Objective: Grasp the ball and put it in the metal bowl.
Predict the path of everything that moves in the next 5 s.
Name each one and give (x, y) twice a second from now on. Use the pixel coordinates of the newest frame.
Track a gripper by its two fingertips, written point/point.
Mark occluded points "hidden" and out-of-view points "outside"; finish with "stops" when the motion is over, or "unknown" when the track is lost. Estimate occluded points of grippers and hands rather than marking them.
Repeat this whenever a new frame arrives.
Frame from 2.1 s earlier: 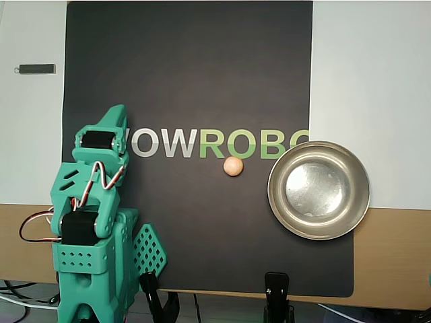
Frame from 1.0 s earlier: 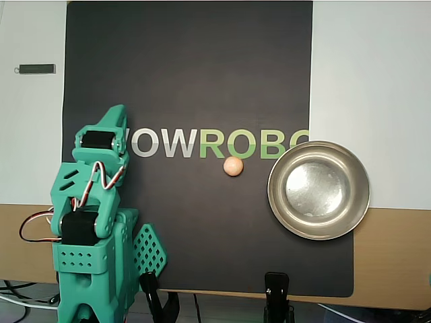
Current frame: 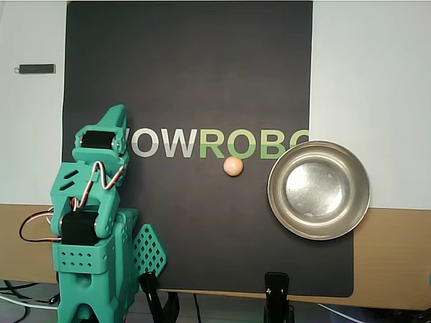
teal robot gripper: (120, 106)/(124, 110) (119, 112)/(122, 117) (117, 119)/(120, 124) (116, 126)/(119, 131) (111, 119)/(113, 124) (111, 114)/(111, 117) (126, 112)/(123, 113) (136, 119)/(132, 119) (143, 129)/(139, 127) (151, 140)/(147, 138) (160, 151)/(156, 148)

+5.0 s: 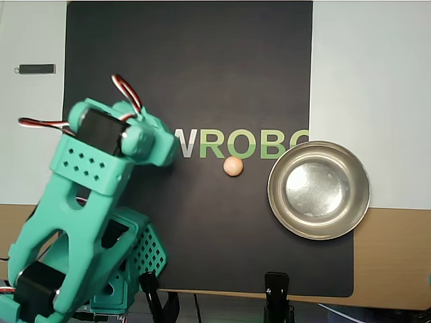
teal robot gripper: (160, 151)/(156, 148) (177, 168)/(173, 164) (195, 183)/(192, 178) (204, 181)/(201, 177) (213, 182)/(209, 176) (218, 182)/(212, 173) (221, 183)/(212, 168) (226, 181)/(214, 161) (228, 180)/(216, 159) (233, 179)/(221, 157) (236, 180)/(223, 159)

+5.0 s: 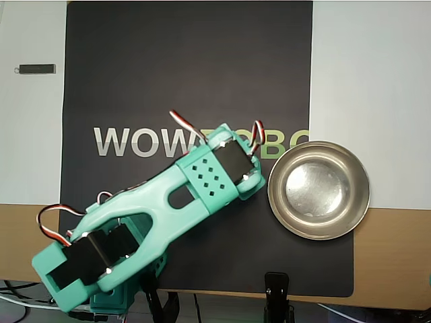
teal robot gripper: (236, 180)/(223, 159) (237, 180)/(224, 158) (237, 179)/(224, 158) (238, 179)/(225, 157) (240, 178)/(227, 157) (240, 177)/(227, 156) (239, 175)/(226, 155) (238, 174)/(227, 156) (238, 174)/(228, 158) (238, 178)/(228, 161) (251, 189)/(242, 172)

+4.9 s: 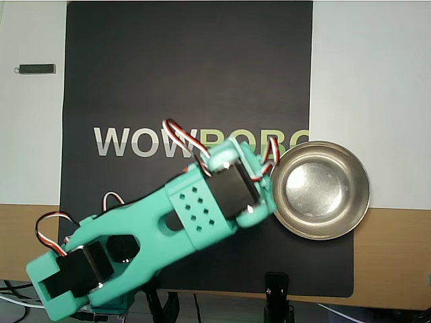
teal robot gripper: (245, 188)/(236, 172) (274, 192)/(266, 175) (302, 196)/(296, 178) (320, 197)/(316, 179) (323, 194)/(319, 176) (326, 192)/(321, 173) (327, 190)/(322, 171) (327, 190)/(321, 168) (327, 190)/(321, 165) (327, 190)/(321, 165) (322, 179)/(314, 154)

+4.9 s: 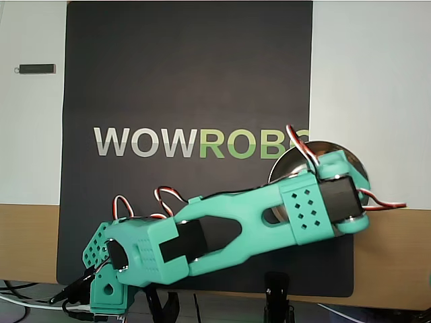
teal robot gripper: (326, 184)/(318, 159) (308, 158)/(297, 135) (213, 137)/(196, 118) (147, 120)/(128, 106) (124, 113)/(107, 101) (119, 98)/(112, 96) (121, 92)/(123, 97) (121, 97)/(125, 102) (123, 104)/(127, 108) (124, 108)/(127, 112) (124, 108)/(127, 112)

